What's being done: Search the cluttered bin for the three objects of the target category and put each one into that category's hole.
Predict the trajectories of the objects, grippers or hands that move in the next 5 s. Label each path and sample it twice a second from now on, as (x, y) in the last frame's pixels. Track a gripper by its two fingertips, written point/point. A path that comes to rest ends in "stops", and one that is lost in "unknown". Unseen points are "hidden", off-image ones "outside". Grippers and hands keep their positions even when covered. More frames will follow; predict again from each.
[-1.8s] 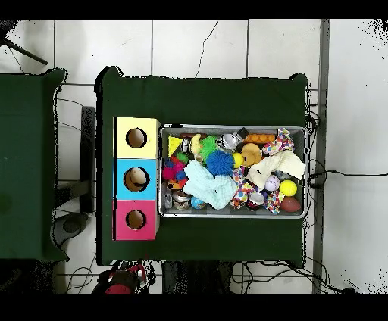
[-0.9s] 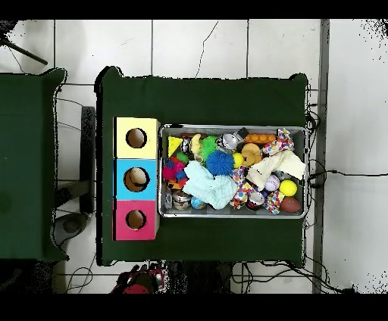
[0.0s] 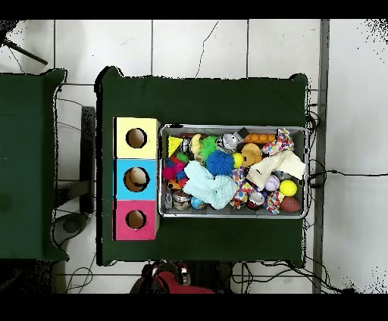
gripper: (169, 261)/(181, 261) (165, 257)/(177, 256) (162, 271)/(175, 270) (158, 289)/(170, 287) (156, 288)/(168, 286) (155, 279)/(167, 277) (155, 264)/(167, 262) (155, 254)/(167, 252) (156, 243)/(168, 241) (156, 232)/(169, 230) (159, 222)/(172, 220)

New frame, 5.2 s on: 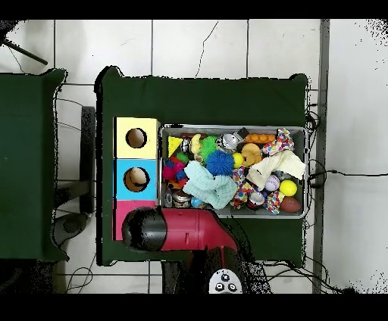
gripper: (160, 214)/(173, 213) (159, 197)/(172, 195) (155, 195)/(168, 193) (163, 200)/(175, 197) (179, 210)/(190, 208) (178, 224)/(189, 221) (170, 235)/(180, 232) (170, 240)/(180, 238) (168, 245)/(179, 242) (166, 240)/(177, 237) (167, 227)/(178, 225)

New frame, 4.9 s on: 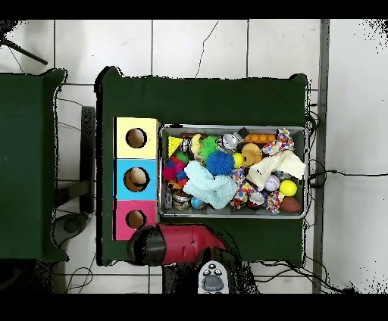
gripper: (166, 232)/(178, 229) (167, 220)/(178, 218) (165, 209)/(176, 207) (166, 209)/(177, 207) (166, 209)/(177, 208) (167, 209)/(178, 207) (170, 206)/(181, 205) (171, 204)/(181, 203) (171, 204)/(182, 203) (171, 204)/(182, 202) (176, 203)/(176, 203)

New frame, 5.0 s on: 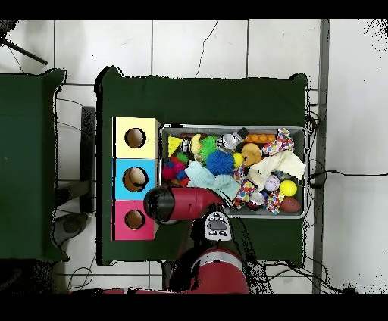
gripper: (176, 203)/(176, 203) (175, 203)/(175, 203) (174, 201)/(174, 201) (170, 198)/(170, 198) (167, 197)/(167, 197) (166, 198)/(166, 198) (167, 197)/(178, 196) (167, 195)/(179, 194) (167, 191)/(179, 190) stops

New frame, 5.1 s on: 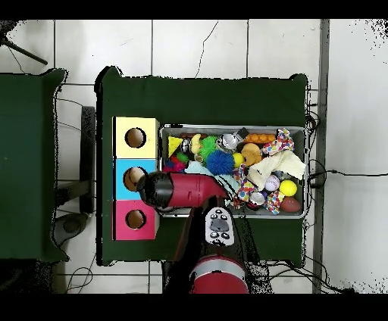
gripper: (168, 189)/(179, 188) (170, 188)/(181, 187) (172, 186)/(183, 185) (179, 185)/(179, 185) (179, 185)/(179, 185) (172, 185)/(172, 185) (173, 188)/(173, 188) (171, 186)/(171, 186) (165, 187)/(177, 185) (165, 188)/(177, 187) (172, 194)/(184, 193)

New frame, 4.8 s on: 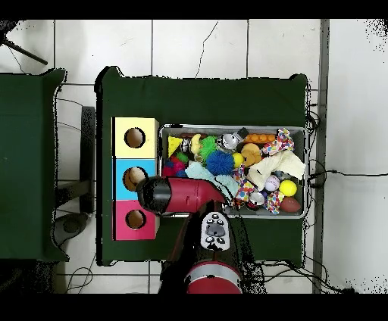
shiny metal cup: hidden hidden hidden hidden hidden hidden (187, 199) (187, 200) (185, 199) (178, 195) (178, 194)
gripper: (168, 192)/(180, 191) (178, 195)/(188, 195) (178, 189)/(189, 188) (178, 189)/(189, 189) (178, 189)/(188, 189) (181, 186)/(181, 186) (177, 189)/(177, 189) (175, 193)/(175, 193) (175, 199)/(175, 199) stops

